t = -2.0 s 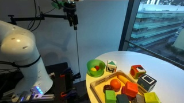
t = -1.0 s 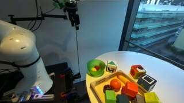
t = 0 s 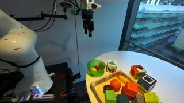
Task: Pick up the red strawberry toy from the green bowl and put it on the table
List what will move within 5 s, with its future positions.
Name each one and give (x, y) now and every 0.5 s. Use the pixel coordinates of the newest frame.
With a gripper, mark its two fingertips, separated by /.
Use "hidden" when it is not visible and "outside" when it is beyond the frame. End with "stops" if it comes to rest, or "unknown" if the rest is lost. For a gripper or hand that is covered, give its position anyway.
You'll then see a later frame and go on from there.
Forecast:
gripper: (90, 37)/(86, 34) (91, 43)/(88, 40) (92, 49)/(89, 45) (93, 55)/(90, 51) (93, 57)/(90, 52) (93, 58)/(89, 53) (94, 63)/(91, 58) (96, 66)/(93, 60) (97, 68)/(93, 63) (97, 71)/(93, 65) (97, 71)/(93, 66)

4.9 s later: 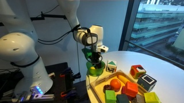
red strawberry toy: hidden hidden hidden (100, 68) (100, 66) (102, 63) (104, 66) (105, 69) (106, 71) stops
gripper: (97, 71)/(93, 66) (97, 71)/(95, 68) (97, 71)/(96, 69) (97, 70)/(96, 68) (98, 68)/(96, 66) (100, 64)/(98, 62) (104, 61)/(102, 59) (106, 67)/(105, 64) (105, 71)/(104, 69) (103, 74)/(102, 67) (97, 69)/(94, 62)

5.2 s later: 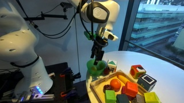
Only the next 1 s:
gripper: (95, 65)/(92, 59) (92, 55)/(89, 51) (94, 48)/(91, 44)

